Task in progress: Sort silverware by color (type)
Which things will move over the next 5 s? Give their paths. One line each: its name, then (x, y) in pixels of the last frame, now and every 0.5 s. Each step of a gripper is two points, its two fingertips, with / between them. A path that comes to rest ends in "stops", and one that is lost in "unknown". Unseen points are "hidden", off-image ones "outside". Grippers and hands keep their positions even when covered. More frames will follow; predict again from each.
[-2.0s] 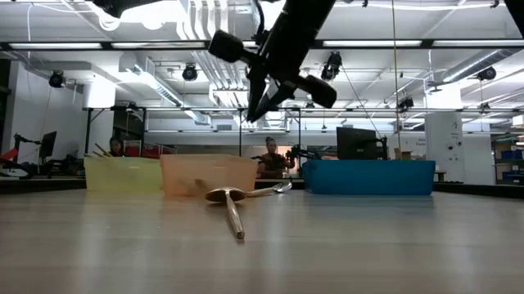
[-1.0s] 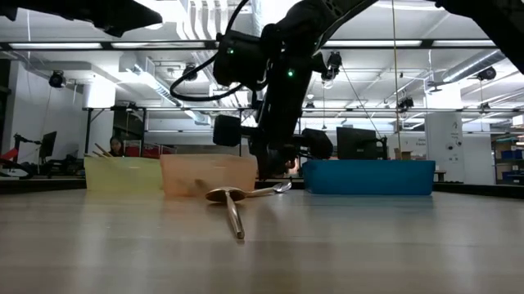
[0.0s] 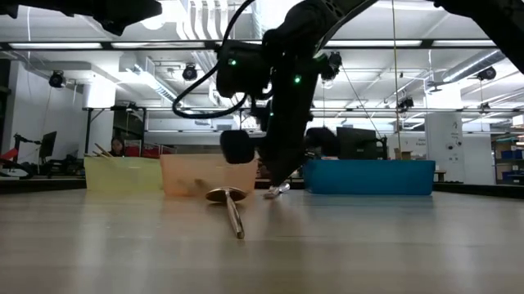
silver spoon with wooden handle: (276, 192) (277, 192) (277, 192) (277, 192) (276, 192) (281, 193) (292, 194) (322, 198) (326, 199) (315, 200) (313, 200)
robot's left gripper: (162, 12)/(161, 9) (162, 12)/(161, 9) (161, 3)/(160, 1) outside outside outside outside stops
robot's right gripper: (277, 185)/(277, 184) (281, 169)/(281, 169) (273, 169)/(281, 170) (263, 182)/(283, 183) (265, 191)/(285, 192) (279, 198)/(286, 198) (304, 203)/(311, 202) (341, 202)/(353, 199) (313, 193)/(332, 191) (304, 210)/(318, 208) (311, 209)/(313, 209)

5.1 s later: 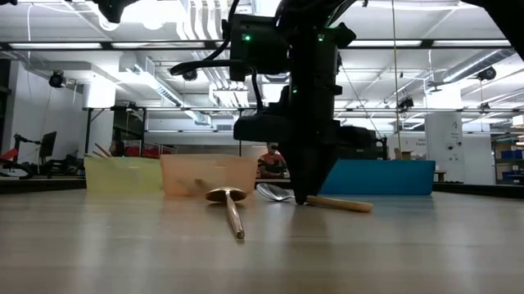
silver spoon with wooden handle: (314, 200) (312, 141) (307, 106) (314, 115) (323, 124) (332, 133) (342, 143) (347, 148) hidden hidden hidden
robot's left gripper: outside outside outside outside (154, 1)/(156, 0) (154, 1)/outside outside outside stops
robot's right gripper: (309, 204)/(312, 204) (303, 143)/(305, 143) (308, 107)/(308, 107) (317, 117)/(317, 118) (324, 126)/(324, 126) (332, 132)/(331, 133) (348, 146)/(348, 146) (352, 156)/(352, 156) (360, 170)/(359, 170) (359, 170)/(359, 170) (366, 177)/(365, 177)

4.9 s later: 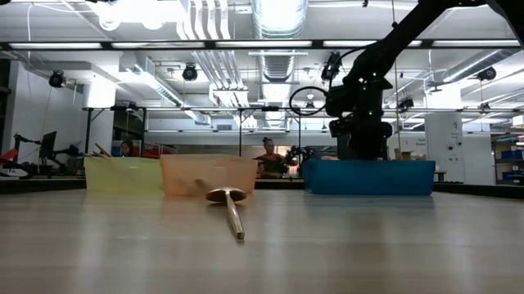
robot's right gripper: (364, 175)/(364, 175) (363, 179)/(363, 179) (361, 179)/(361, 179) (361, 179)/(360, 179) (360, 178)/(359, 178) (336, 167)/(336, 167) (335, 174)/(335, 174) (334, 185)/(334, 185) (332, 185)/(332, 185) (323, 181)/(323, 181) (324, 180)/(324, 180)

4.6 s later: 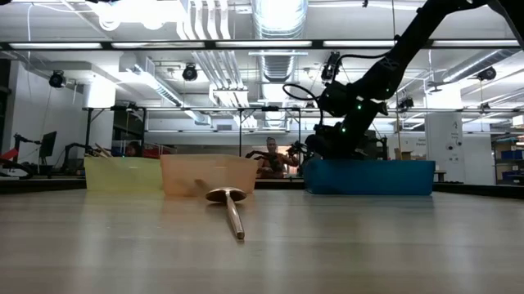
robot's right gripper: (322, 181)/(322, 181) (323, 180)/(323, 180) (323, 178)/(323, 178) (332, 185)/(332, 185) (326, 189)/(326, 189) (319, 179)/(319, 179) (353, 187)/(353, 187) (356, 186)/(356, 186) (344, 181)/(344, 181) (333, 188)/(333, 188) (330, 180)/(330, 180)

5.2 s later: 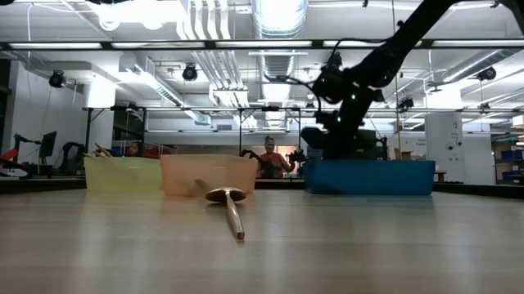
gold spoon: (231, 207) (231, 207) (231, 207) (231, 207) (231, 207) (231, 207) (231, 207) (231, 207) (231, 207) (236, 207) (269, 204)
robot's left gripper: outside outside (162, 13)/(164, 11) (172, 16)/(172, 13) outside outside outside outside stops
robot's right gripper: (325, 167)/(325, 167) (303, 142)/(303, 142) (284, 123)/(284, 123) (255, 85)/(255, 86) (243, 76)/(243, 76) (250, 105)/(250, 105) (259, 145)/(260, 145) (223, 172)/(247, 179) (215, 203)/(240, 206) (228, 208)/(241, 209) (237, 208)/(238, 208)

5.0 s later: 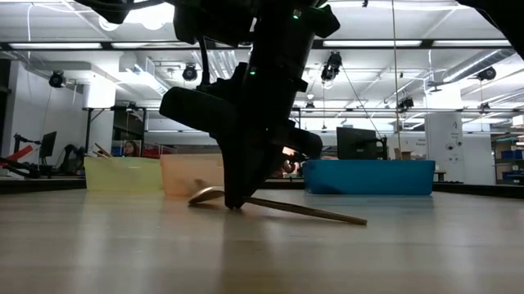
gold spoon: (269, 204) (271, 159) (270, 92) (267, 34) (260, 9) (254, 3) stops
robot's right gripper: (237, 208)/(238, 208) (235, 158)/(235, 158) (232, 89)/(232, 89) outside outside outside outside outside outside stops

